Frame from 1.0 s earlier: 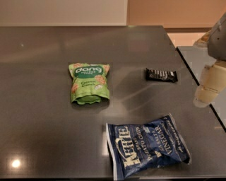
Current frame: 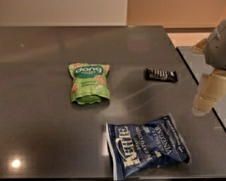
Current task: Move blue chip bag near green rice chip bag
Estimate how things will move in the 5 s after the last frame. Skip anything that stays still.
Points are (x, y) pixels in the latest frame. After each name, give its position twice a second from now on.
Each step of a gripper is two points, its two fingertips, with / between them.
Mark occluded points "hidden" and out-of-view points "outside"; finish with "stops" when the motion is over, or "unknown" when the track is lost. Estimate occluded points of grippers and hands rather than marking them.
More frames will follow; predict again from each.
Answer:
blue chip bag: (145, 146) (145, 146) (145, 146) (145, 146) (145, 146) (145, 147) (143, 149) (142, 150) (133, 144) (117, 129) (103, 119)
robot gripper: (189, 51)/(196, 114) (179, 69)/(192, 136) (168, 87)/(188, 159) (162, 99)/(183, 171) (158, 106)/(179, 175) (156, 112)/(173, 173) (155, 122)/(166, 165) (156, 125)/(163, 157) (149, 122)/(155, 144) (134, 106)/(139, 127) (121, 97)/(125, 117)

